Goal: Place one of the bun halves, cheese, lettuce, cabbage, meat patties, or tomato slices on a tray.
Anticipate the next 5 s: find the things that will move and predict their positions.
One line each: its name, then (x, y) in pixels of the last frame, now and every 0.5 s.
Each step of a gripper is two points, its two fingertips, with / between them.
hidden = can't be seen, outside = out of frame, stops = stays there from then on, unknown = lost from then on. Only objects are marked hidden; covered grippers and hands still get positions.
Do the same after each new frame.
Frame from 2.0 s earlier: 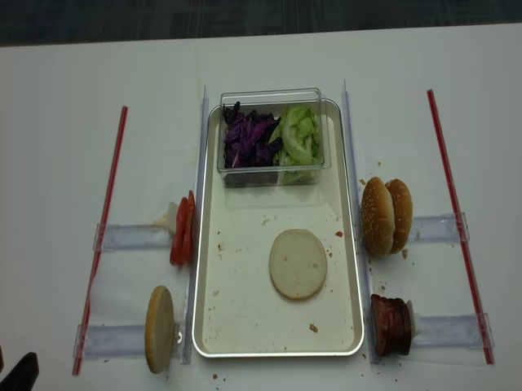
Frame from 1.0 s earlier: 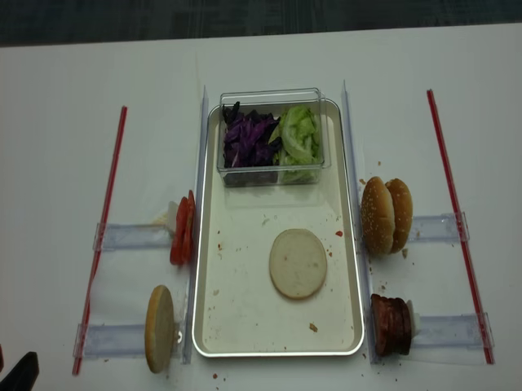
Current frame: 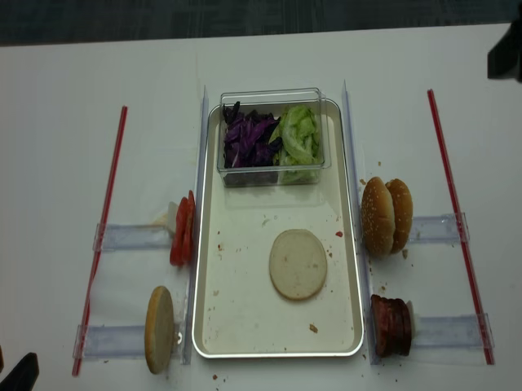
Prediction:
right gripper: (490, 77)/(520, 81) (472, 18)/(520, 22) outside outside (432, 12)/(498, 25) (366, 36)/(430, 39) (295, 80)/(354, 77) (278, 118)/(332, 114) (270, 130)/(318, 127) (267, 126)/(311, 124) (270, 132)/(309, 130)

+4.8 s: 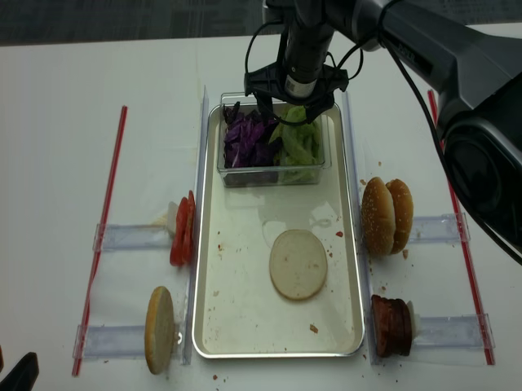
green lettuce leaf: (299, 136) (297, 138) (296, 140) (298, 141) (298, 138) (298, 131) (297, 125) (297, 156) (297, 204) (298, 247) (297, 252)
right gripper: (267, 125)/(310, 123) (273, 138)/(307, 137) (280, 150)/(303, 150) (290, 154)/(297, 153) (291, 149)/(297, 149) (288, 141)/(295, 140) (286, 132)/(292, 131) (287, 163)/(293, 161) (289, 212)/(295, 210) (291, 256)/(297, 254) (290, 263)/(296, 262)

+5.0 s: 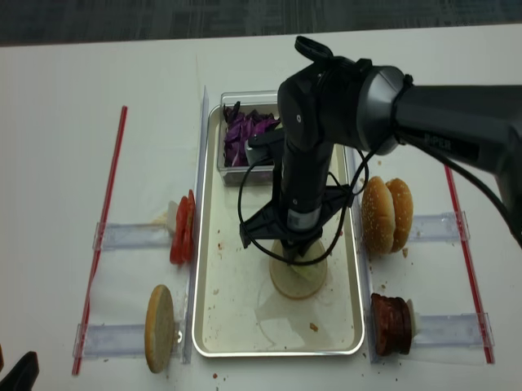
right gripper: (290, 264)/(296, 262) (284, 270)/(310, 261) (278, 276)/(323, 261) (261, 218)/(309, 198) (257, 134)/(305, 119) (268, 93)/(318, 81) (320, 53)/(370, 49) (382, 24)/(429, 25) (422, 14)/(469, 19) (435, 20)/(479, 26) (467, 59)/(507, 55)

